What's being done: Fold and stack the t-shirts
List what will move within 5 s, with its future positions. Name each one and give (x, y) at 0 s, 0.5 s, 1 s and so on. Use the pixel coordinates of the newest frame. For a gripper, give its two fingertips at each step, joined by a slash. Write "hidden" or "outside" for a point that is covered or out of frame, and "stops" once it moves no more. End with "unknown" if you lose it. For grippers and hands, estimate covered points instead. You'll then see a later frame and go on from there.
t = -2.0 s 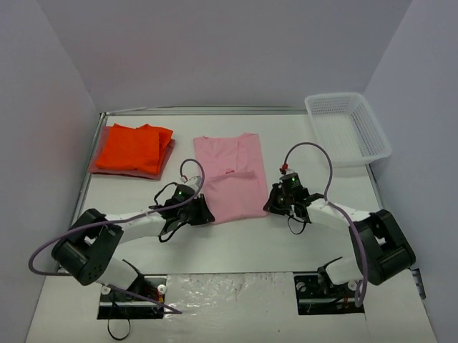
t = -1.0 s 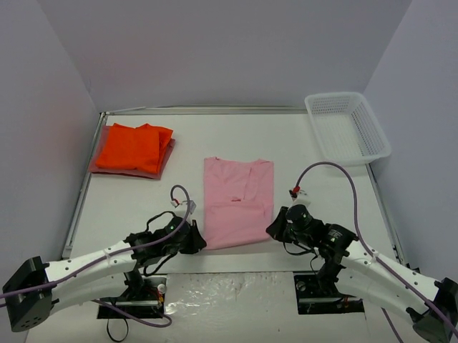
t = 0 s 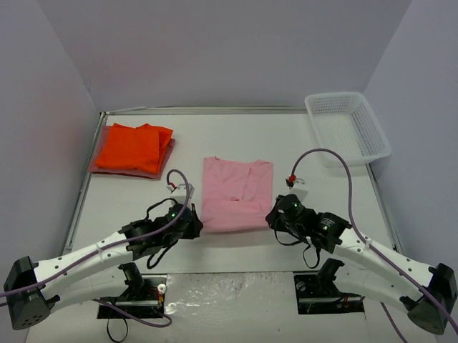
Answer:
pink t-shirt: (237, 195) (237, 192) (238, 187) (238, 182) (239, 180) (240, 177) (240, 173) (239, 170) stops
robot's left gripper: (201, 224)/(201, 224) (201, 216)/(201, 216) (201, 207)/(201, 207) (203, 196)/(203, 196) (206, 186)/(206, 186) (206, 176)/(206, 176) (209, 168)/(209, 168) (203, 157)/(220, 157) (195, 151)/(216, 151) (184, 187)/(204, 184) (167, 191)/(187, 183)
robot's right gripper: (267, 219)/(267, 219) (267, 213)/(267, 213) (267, 206)/(267, 206) (271, 190)/(271, 190) (269, 177)/(269, 177) (266, 166)/(266, 166) (267, 160)/(267, 160) (251, 144)/(270, 147) (256, 147)/(275, 150) (235, 168)/(251, 166) (219, 187)/(226, 184)

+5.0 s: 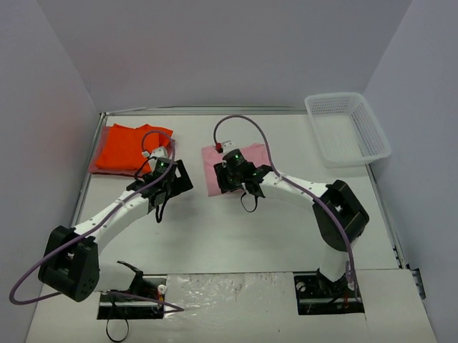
robot's left gripper: (168, 190)/(188, 182) (161, 194)/(180, 184) (158, 198)/(177, 188) (164, 199)/(181, 188) (183, 199)/(195, 184) (193, 192)/(202, 176) (203, 189)/(211, 174) (206, 188)/(213, 175) (210, 188)/(211, 186) (211, 185)/(211, 185) (210, 183)/(211, 182)
robot's right gripper: (220, 185)/(227, 182) (207, 191)/(214, 187) (204, 195)/(212, 190) (207, 193)/(207, 193) (211, 197)/(211, 197) (210, 199)/(210, 199) (210, 199)/(210, 199) (206, 193)/(206, 193) (206, 193)/(206, 193) (199, 209)/(217, 197) (210, 207)/(231, 193)

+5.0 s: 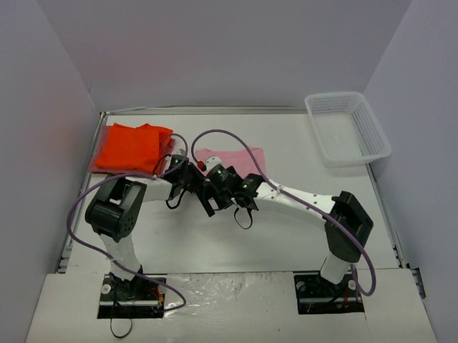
pink t-shirt: (231, 172) (226, 171) (217, 168) (209, 165) (201, 162) (197, 161) (193, 158) (178, 154) (169, 147) (159, 140) (154, 142)
robot's left gripper: (211, 183)/(211, 183) (205, 180)/(206, 180) (205, 170)/(205, 170) (191, 158)/(192, 158) (179, 143)/(179, 143) (178, 143)/(179, 143) (175, 139)/(176, 139) (164, 131)/(165, 131) (158, 128)/(159, 128) (148, 119)/(148, 119) (136, 130)/(136, 130)
robot's right gripper: (209, 208)/(229, 194) (228, 212)/(250, 201) (238, 211)/(260, 201) (238, 210)/(260, 201) (238, 211)/(260, 203) (237, 215)/(259, 205) (237, 216)/(259, 207) (235, 215)/(257, 206) (233, 214)/(254, 206) (229, 213)/(251, 204) (227, 211)/(248, 202)

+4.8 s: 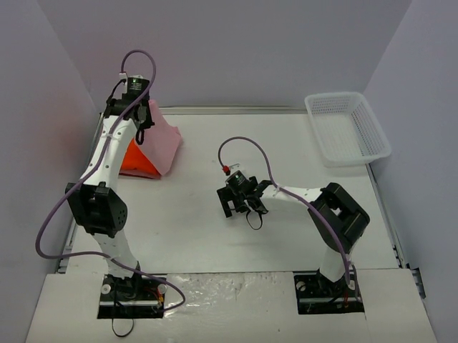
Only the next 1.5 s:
pink t-shirt: (156, 141) (151, 143) (146, 147) (140, 151)
robot's left gripper: (141, 126)/(141, 126) (129, 129)/(130, 129) (115, 134)/(116, 134) (96, 140)/(118, 132)
robot's right gripper: (228, 212)/(249, 203) (225, 209)/(246, 200) (222, 206)/(242, 197) (220, 206)/(241, 197)

